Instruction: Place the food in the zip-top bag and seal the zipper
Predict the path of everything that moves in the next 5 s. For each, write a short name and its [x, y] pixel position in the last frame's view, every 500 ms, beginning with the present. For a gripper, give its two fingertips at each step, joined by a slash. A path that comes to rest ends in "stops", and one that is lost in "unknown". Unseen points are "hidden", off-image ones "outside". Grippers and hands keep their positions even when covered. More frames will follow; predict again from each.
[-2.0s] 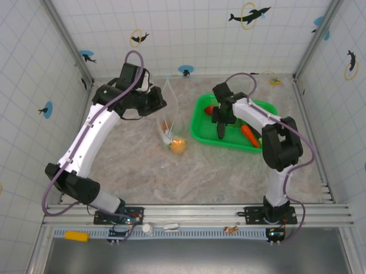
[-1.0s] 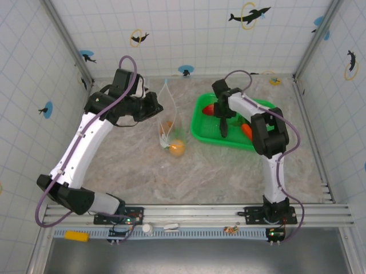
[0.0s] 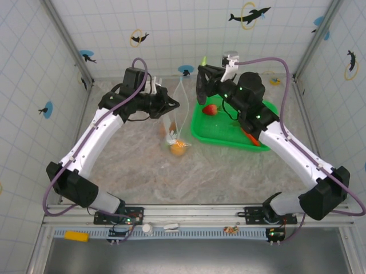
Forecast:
dark purple toy eggplant: [202, 82] [186, 87] [188, 107] [184, 126] [182, 128] stops
orange toy carrot with leaves: [248, 132] hidden [249, 131] hidden [248, 132] [248, 132] [247, 128] [245, 124] [235, 114] [211, 92] [187, 71]
brownish-orange toy food: [168, 128] [174, 130] [175, 129] [175, 124] stops
robot's left gripper: [179, 105]/[179, 105] [182, 104]/[182, 104] [179, 99]/[179, 99] [178, 96]/[178, 96] [175, 102]/[175, 102] [174, 108]/[174, 108] [173, 110]/[173, 110] [172, 109]/[172, 109] [173, 108]/[173, 108] [177, 106]/[177, 106] [177, 105]/[177, 105]
robot's right gripper: [200, 67]/[203, 67] [184, 73]/[187, 72] [184, 98]/[189, 95] [186, 99]/[195, 94] [232, 112]/[242, 114] [237, 132]/[248, 131] [238, 129]/[249, 126] [239, 127]/[246, 126] [235, 95]/[242, 96] [206, 74]/[211, 73] [184, 59]/[189, 57]

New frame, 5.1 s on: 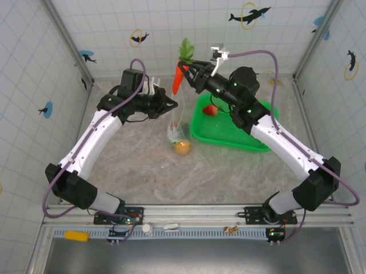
orange toy carrot with leaves: [182, 67] [182, 87] [182, 101] [182, 109] [181, 119] [178, 123] stops
dark toy eggplant with pale stem: hidden hidden hidden hidden [256, 131] [256, 131] [256, 131] [253, 130] [251, 130] [245, 124] [219, 107]
robot's left gripper: [177, 105]/[177, 105] [176, 107]/[176, 107] [176, 102]/[176, 102] [172, 93]/[172, 93] [169, 95]/[169, 95] [170, 104]/[170, 104] [168, 108]/[168, 108] [168, 108]/[168, 108] [168, 110]/[168, 110] [168, 110]/[168, 110] [164, 107]/[164, 107]
robot's right gripper: [181, 63]/[185, 61] [178, 81]/[183, 78] [179, 99]/[185, 96] [177, 104]/[188, 99] [185, 84]/[198, 81] [229, 102]/[242, 103] [238, 120]/[251, 120] [250, 137]/[263, 138] [248, 135]/[256, 136] [244, 132]/[247, 132] [219, 118]/[221, 119]

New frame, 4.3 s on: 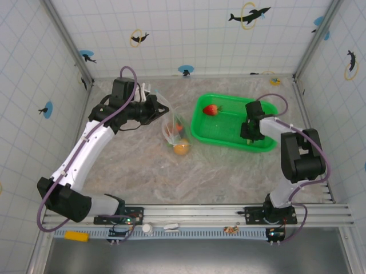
clear zip-top bag: [173, 124] [173, 125] [173, 124] [170, 114] [173, 118] [175, 122] [174, 123] [172, 124] [172, 125] stops
dark purple toy eggplant: [180, 131] [180, 131] [179, 130] [173, 124] [174, 128] [175, 132] stops
orange toy carrot with leaves: [178, 125] [178, 125] [178, 126] [174, 122] [175, 128] [177, 135] [179, 136] stops
dark toy eggplant with pale stem: [250, 130] [238, 115] [192, 97] [177, 103] [179, 111] [181, 119] [175, 126] stops
round toy orange with leaves: [181, 147] [181, 147] [181, 147] [176, 140] [174, 144] [172, 149] stops
brownish-orange toy food: [170, 129] [170, 130] [168, 130] [164, 127] [166, 128] [167, 129] [166, 130] [164, 133] stops
robot's left gripper: [168, 110]/[168, 110] [167, 109]/[167, 109] [162, 105]/[162, 105] [164, 90]/[164, 90] [166, 95]/[166, 95] [177, 107]/[177, 107] [174, 107]/[174, 107] [167, 111]/[167, 111] [164, 114]/[164, 114] [163, 119]/[163, 119] [163, 120]/[163, 120]
robot's right gripper: [246, 134]/[250, 135] [234, 122]/[237, 123] [190, 103]/[191, 105] [180, 111]/[180, 113] [179, 118]/[180, 120] [180, 118]/[184, 126] [187, 86]/[200, 102] [226, 114]/[248, 117] [254, 115]/[271, 123] [254, 116]/[268, 125] [255, 112]/[266, 119]

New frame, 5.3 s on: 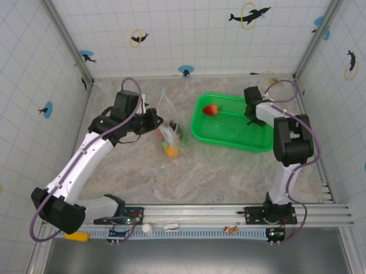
clear zip-top bag: [172, 127] [172, 127] [173, 126] [173, 125] [173, 124] [167, 121] [160, 118] [165, 124] [169, 123] stops
dark purple toy eggplant: [174, 134] [174, 134] [174, 134] hidden hidden hidden [158, 127] [161, 132] [164, 132] stops
orange toy carrot with leaves: [179, 137] [179, 137] [179, 137] [179, 137] [179, 137] [171, 134] [162, 131] [165, 135] [171, 137] [174, 137] [174, 138]
dark toy eggplant with pale stem: [175, 127] [174, 127] [176, 127] [174, 128] [173, 127] [168, 124] [162, 120] [167, 128] stops
yellow toy fruit: hidden hidden [226, 103] [186, 88] [176, 100] [174, 109] [173, 117] [170, 123] [171, 126] stops
round toy orange with leaves: [172, 150] [172, 150] [172, 150] [172, 150] [172, 150] [164, 147] [154, 142] [155, 145] [161, 149] [164, 151] [164, 150]
brownish-orange toy food: [164, 133] [164, 133] [164, 132] [164, 132] [164, 131] [158, 127] [152, 122] [153, 130] hidden hidden [160, 130]
robot's left gripper: [162, 121]/[162, 121] [161, 118]/[161, 118] [166, 117]/[166, 117] [170, 114]/[170, 114] [169, 109]/[169, 109] [164, 105]/[164, 105] [152, 95]/[152, 95] [167, 115]/[167, 115] [167, 108]/[167, 108] [167, 108]/[167, 108] [165, 114]/[165, 114]
robot's right gripper: [256, 114]/[264, 120] [249, 111]/[257, 116] [223, 100]/[231, 104] [183, 89]/[189, 88] [170, 103]/[177, 102] [176, 112]/[185, 109] [172, 117]/[181, 113] [170, 115]/[185, 110] [189, 100]/[203, 100] [220, 109]/[230, 117] [213, 106]/[220, 117]

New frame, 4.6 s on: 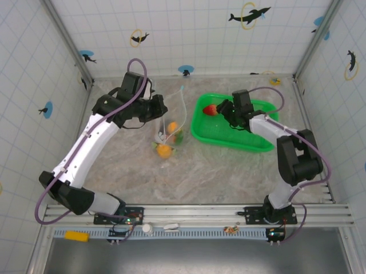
red toy strawberry: [212, 110] [212, 110] [210, 111] [212, 110] [210, 100] [196, 95] [178, 108] [168, 130] [162, 143] stops
robot's left gripper: [167, 110]/[167, 110] [165, 115]/[165, 115] [163, 117]/[163, 117] [161, 117]/[161, 117] [165, 114]/[165, 114] [173, 109]/[173, 109] [172, 109]/[172, 109] [170, 105]/[170, 105] [170, 110]/[170, 110] [173, 113]/[173, 113] [173, 114]/[179, 111]
robot's right gripper: [217, 107]/[227, 116] [213, 104]/[219, 115] [212, 104]/[216, 113] [211, 106]/[215, 113] [217, 91]/[223, 97] [185, 85]/[193, 84] [174, 102]/[184, 99] [171, 108]/[185, 102] [183, 91]/[195, 91] [174, 88]/[185, 91] [175, 91]/[180, 92]

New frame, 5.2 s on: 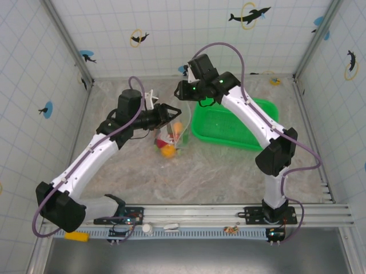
clear zip-top bag: [173, 125] [172, 125] [171, 126] [176, 125] [178, 126] [178, 126] [177, 124] [178, 126] [178, 130] [176, 137] [176, 137]
dark toy eggplant with pale stem: [172, 130] [171, 130] [170, 131] [173, 133] [174, 133] [174, 131] [173, 129] hidden hidden [177, 144] [177, 144]
yellow toy fruit: [177, 128] [176, 128] [174, 127] [179, 129] [180, 129] [179, 128] [175, 123] [171, 121] [171, 122] [178, 127] [178, 127]
red toy strawberry: [162, 143] [162, 143] [161, 143] [163, 141] [164, 141] [165, 141] [168, 139] [172, 135] [175, 133] stops
round toy orange with leaves: [168, 151] [168, 151] [168, 151] [168, 150] [169, 150] [171, 149] [176, 145] [178, 136] [177, 133] [169, 139] [169, 139]
robot's left gripper: [175, 116]/[180, 112] [173, 111]/[178, 108] [128, 87]/[137, 83] [146, 119]/[154, 116] [157, 124]/[164, 122] [157, 124]/[164, 122] [138, 103]/[146, 100] [129, 97]/[140, 96] [143, 106]/[150, 109] [161, 123]/[169, 134] [172, 132]/[175, 139]
robot's right gripper: [175, 94]/[184, 94] [178, 98]/[181, 99] [174, 86]/[175, 86] [186, 90]/[191, 90] [194, 99]/[209, 103] [188, 103]/[194, 104] [179, 96]/[180, 96] [167, 79]/[167, 79] [179, 132]/[179, 131] [185, 137]/[186, 136] [184, 139]/[184, 138]

